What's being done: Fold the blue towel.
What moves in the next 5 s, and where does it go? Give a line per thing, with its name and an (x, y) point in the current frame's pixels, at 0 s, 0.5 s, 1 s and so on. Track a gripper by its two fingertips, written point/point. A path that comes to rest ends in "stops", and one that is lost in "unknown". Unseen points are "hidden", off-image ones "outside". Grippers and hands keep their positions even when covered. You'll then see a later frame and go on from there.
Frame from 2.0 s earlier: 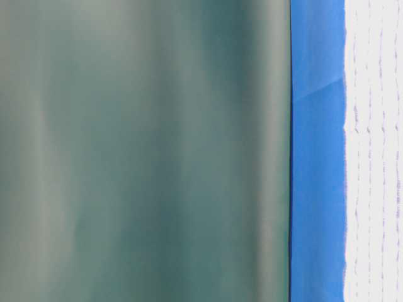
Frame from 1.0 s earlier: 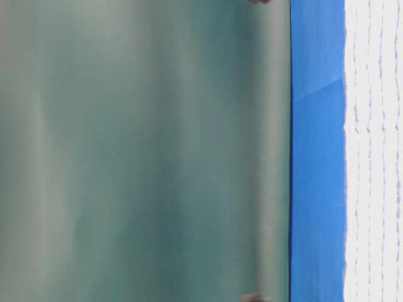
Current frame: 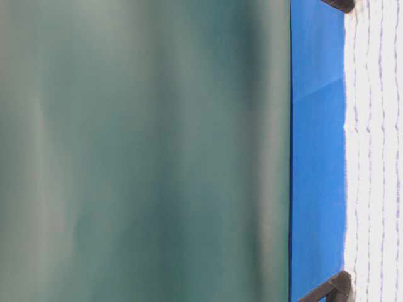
white towel with blue stripes: (374, 151) (373, 150) (364, 148) (366, 137) (385, 106) hidden hidden hidden hidden hidden (397, 69)
left gripper: (349, 276)/(344, 272) (349, 276)/(344, 271) (330, 289)/(324, 285) (309, 290)/(302, 285) outside outside outside outside outside outside outside
right gripper: (353, 8)/(348, 12) (349, 10)/(344, 14) (324, 11)/(319, 16) (311, 8)/(305, 13) outside outside outside outside outside outside outside

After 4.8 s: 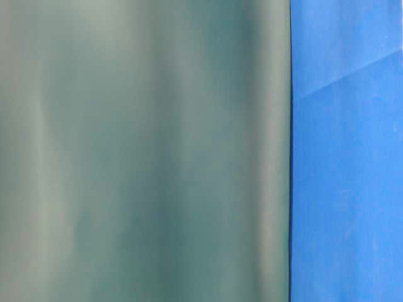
white towel with blue stripes: (402, 35) (391, 116) (381, 160) (365, 144) (347, 112) (338, 81) (342, 91) (346, 102) (351, 114) (361, 136) (363, 141)
left gripper: outside outside outside outside (314, 175)/(306, 167) (308, 31)/(301, 22) (341, 56)/(333, 47) (374, 80)/(365, 73) (401, 106)/(393, 98) (402, 136)/(401, 126) (323, 229)/(312, 219)
right gripper: outside outside outside outside (255, 72)/(250, 77) (229, 95)/(224, 100) (242, 116)/(237, 120) (254, 136)/(250, 141) (267, 154)/(263, 159) (284, 157)/(278, 163) (271, 129)/(266, 134)

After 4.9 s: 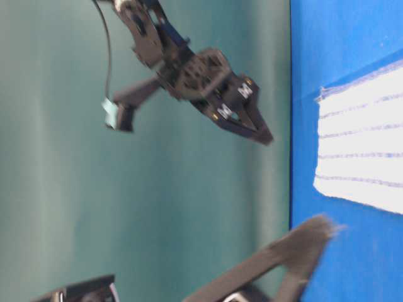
white towel with blue stripes: (363, 141) (363, 141) (363, 141) (363, 141) (362, 141) (360, 141) (358, 141) (356, 140) (362, 138) (383, 133) (394, 133)
left gripper: (334, 229)/(322, 218) (269, 231)/(259, 224) (278, 216)/(270, 209) (303, 197)/(296, 191) (320, 183)/(315, 176) (315, 180)/(310, 175) (310, 178)/(305, 173) (309, 178)/(304, 174) (331, 186)/(325, 181) (396, 207)/(390, 200) (402, 220)/(402, 212)
right gripper: (272, 138)/(267, 144) (265, 81)/(259, 87) (284, 80)/(279, 86) (308, 90)/(303, 97) (326, 99)/(321, 106) (320, 100)/(315, 107) (315, 102)/(310, 108) (314, 98)/(309, 103) (329, 83)/(324, 89) (376, 55)/(370, 62) (402, 34)/(402, 41)

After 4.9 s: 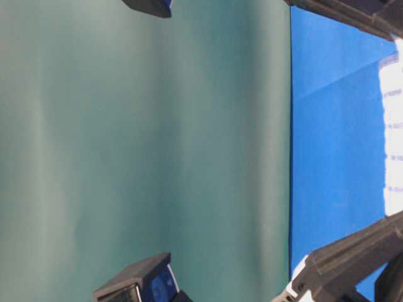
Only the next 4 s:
left gripper: (402, 218)/(402, 211) (402, 227)/(402, 218) (402, 236)/(402, 225) (402, 256)/(393, 245) outside outside outside outside outside
right gripper: (402, 35)/(402, 42) (402, 31)/(402, 38) (402, 26)/(402, 35) (380, 34)/(371, 43) (231, 2)/(224, 6) outside outside outside outside

